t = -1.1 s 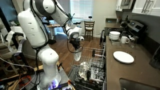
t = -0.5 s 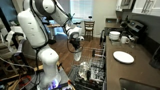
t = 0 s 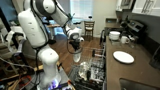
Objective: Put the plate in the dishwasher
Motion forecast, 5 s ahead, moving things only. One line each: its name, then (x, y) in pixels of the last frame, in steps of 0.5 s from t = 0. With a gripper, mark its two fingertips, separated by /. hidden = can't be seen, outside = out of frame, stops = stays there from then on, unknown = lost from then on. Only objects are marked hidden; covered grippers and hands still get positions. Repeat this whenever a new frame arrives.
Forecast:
small white plate: (77, 56) (76, 59) (76, 60) (75, 60) (75, 61) (76, 61) (76, 61) stops
gripper: (76, 51)/(75, 51) (75, 54)/(74, 53) (74, 54)/(74, 54) (74, 55)/(73, 55) (74, 55)/(74, 55) (75, 55)/(75, 55) (76, 56)/(75, 56) (76, 57)/(76, 57) (76, 58)/(76, 58) (78, 58)/(76, 57) (79, 58)/(74, 55)

